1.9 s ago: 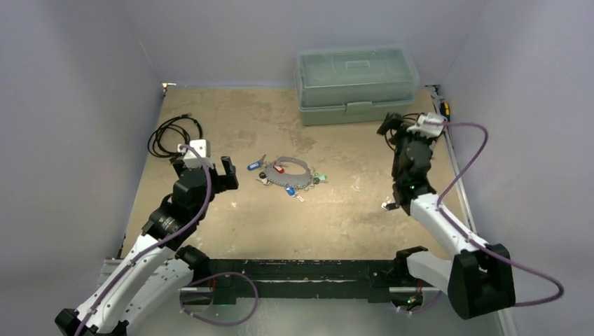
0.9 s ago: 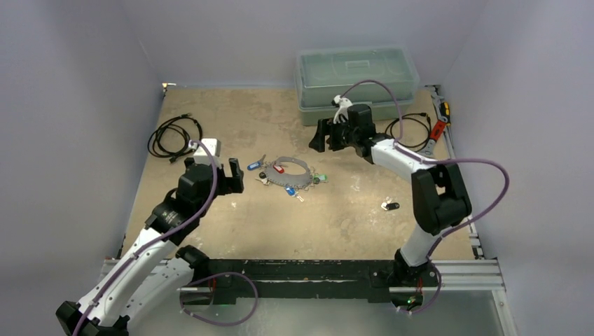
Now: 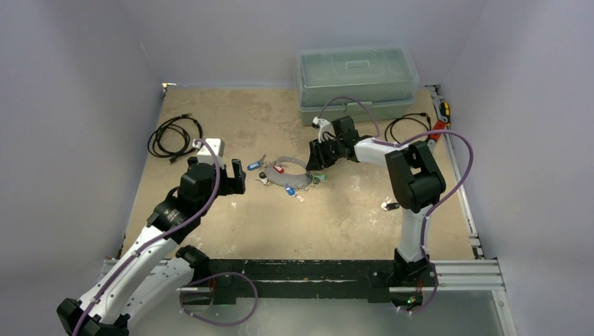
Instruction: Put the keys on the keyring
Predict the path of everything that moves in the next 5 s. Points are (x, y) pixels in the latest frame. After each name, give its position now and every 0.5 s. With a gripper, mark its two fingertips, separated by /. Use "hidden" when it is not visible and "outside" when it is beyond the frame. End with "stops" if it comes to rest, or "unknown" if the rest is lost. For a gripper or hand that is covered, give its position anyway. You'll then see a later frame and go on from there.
large metal keyring with tagged keys: (288, 174) (285, 173) (283, 173) (292, 189) (292, 199) (292, 208) (290, 214) (287, 212) (279, 213) (280, 216) (284, 215)
robot's left gripper: (216, 171)/(244, 174) (216, 171)/(244, 174) (216, 170)/(244, 174) (228, 163)/(251, 175) (245, 163)/(262, 188) (260, 179)/(266, 203) (263, 190)/(266, 203) (265, 191)/(268, 202) (268, 190)/(270, 199) (270, 192)/(271, 199) (270, 195)/(271, 197)
robot's right gripper: (306, 169)/(312, 166) (309, 170)/(309, 170) (297, 165)/(297, 165) (285, 169)/(285, 169) (291, 186)/(291, 186) (294, 200)/(294, 200) (285, 202)/(285, 202) (282, 197)/(282, 197) (277, 196)/(277, 196) (272, 196)/(272, 196) (268, 195)/(268, 195)

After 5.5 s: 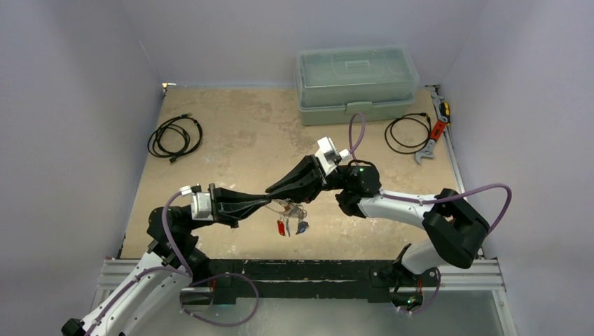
large metal keyring with tagged keys: (289, 212) (277, 215) (265, 216) stops
robot's left gripper: (269, 194)/(270, 196) (268, 189)/(268, 191) (262, 176)/(266, 182) (245, 161)/(262, 164) (247, 186)/(258, 182) (251, 190)/(259, 187) (258, 188)/(262, 187) (260, 185)/(262, 185) (264, 171)/(277, 177) (277, 178)/(281, 193) (274, 187)/(276, 200)
robot's right gripper: (268, 196)/(266, 192) (275, 210)/(271, 198) (273, 174)/(275, 159) (278, 171)/(287, 162) (282, 174)/(293, 168) (294, 179)/(305, 173) (305, 179)/(317, 174) (313, 180)/(326, 175) (311, 178)/(324, 174) (322, 183)/(337, 178) (325, 183)/(339, 179)

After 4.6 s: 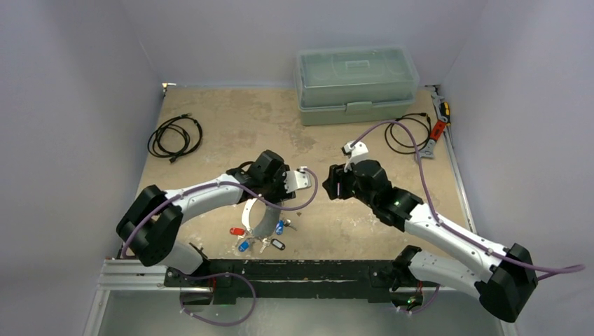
robot's left gripper: (277, 182)/(280, 197) (275, 185)/(276, 197) (278, 185)/(278, 196) (280, 189)/(280, 191) stops
robot's right gripper: (324, 183)/(338, 178) (325, 184)/(339, 179) (324, 185)/(339, 180) (324, 185)/(339, 180) (323, 185)/(336, 179) (305, 192)/(314, 183) (290, 195)/(294, 184) (283, 196)/(284, 186) (284, 196)/(285, 190) stops

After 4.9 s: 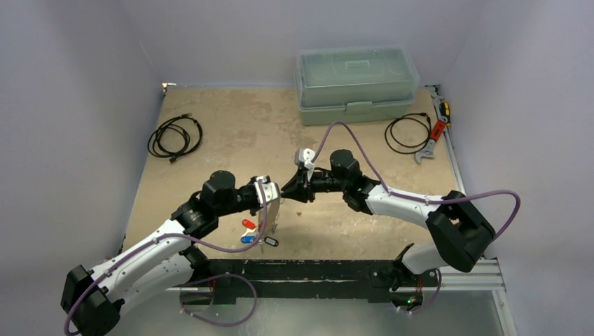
large metal keyring with tagged keys: (266, 219) (266, 219) (268, 219) (280, 220) (291, 221) (297, 220) (296, 221) (292, 224) (288, 221) (284, 212) (283, 199)
robot's left gripper: (279, 193)/(280, 194) (279, 192)/(279, 193) (278, 192)/(279, 193) (263, 168)/(273, 187) (274, 198)/(275, 209) (281, 205)/(281, 213) (283, 201)/(283, 208) (279, 201)/(280, 210) (277, 196)/(278, 204) (278, 190)/(280, 197) (277, 184)/(280, 191)
robot's right gripper: (280, 195)/(281, 190) (279, 197)/(279, 192) (278, 194)/(278, 194) (281, 189)/(281, 189) (300, 195)/(300, 195) (301, 206)/(301, 206) (300, 209)/(300, 208) (294, 204)/(294, 204) (284, 200)/(284, 200) (280, 196)/(280, 196) (285, 173)/(285, 173)

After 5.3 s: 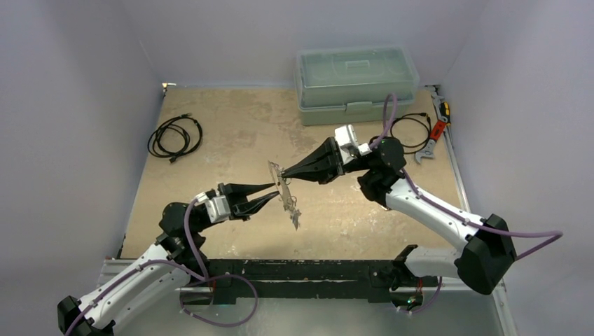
large metal keyring with tagged keys: (285, 194) (285, 202) (284, 201) (283, 205) (280, 209) (278, 206) (279, 205) (289, 223) (300, 234) stops
robot's left gripper: (276, 184)/(279, 191) (276, 188)/(278, 195) (277, 187)/(279, 193) (275, 185)/(277, 190) (277, 188)/(278, 193) (276, 187)/(279, 195) (277, 188)/(278, 192) (278, 190)/(278, 192) (274, 172)/(279, 180) (270, 161)/(289, 182) (269, 161)/(289, 183)
robot's right gripper: (283, 174)/(282, 174) (278, 182)/(278, 182) (278, 185)/(278, 185) (280, 186)/(280, 186) (276, 191)/(276, 191) (275, 189)/(275, 188) (275, 190)/(275, 190) (278, 196)/(278, 196) (286, 178)/(290, 166) (318, 185)/(336, 183) (326, 210)/(341, 216)

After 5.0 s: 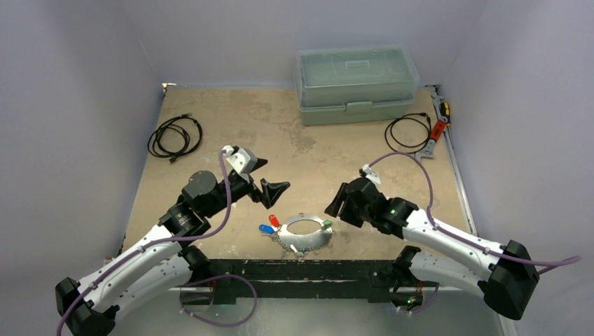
large metal keyring with tagged keys: (303, 234) (303, 234) (303, 234) (303, 234) (303, 234) (303, 234) (303, 232) (305, 231) (307, 231) (304, 226) (296, 218)
robot's left gripper: (268, 160)/(289, 182) (252, 162)/(278, 177) (257, 162)/(283, 175) (264, 164)/(290, 177) (264, 165)/(285, 177) (268, 165)/(288, 178) (269, 165)/(289, 178) (269, 165)/(289, 178) (269, 166)/(289, 178) (269, 163)/(288, 178) (271, 160)/(287, 182)
robot's right gripper: (326, 210)/(341, 216) (324, 165)/(343, 171) (329, 159)/(352, 169) (331, 187)/(353, 201) (339, 222)/(346, 229) (333, 230)/(337, 234) (332, 232)/(332, 233) (337, 232)/(338, 233) (339, 233)/(339, 233) (331, 219)/(331, 219) (315, 195)/(315, 195)

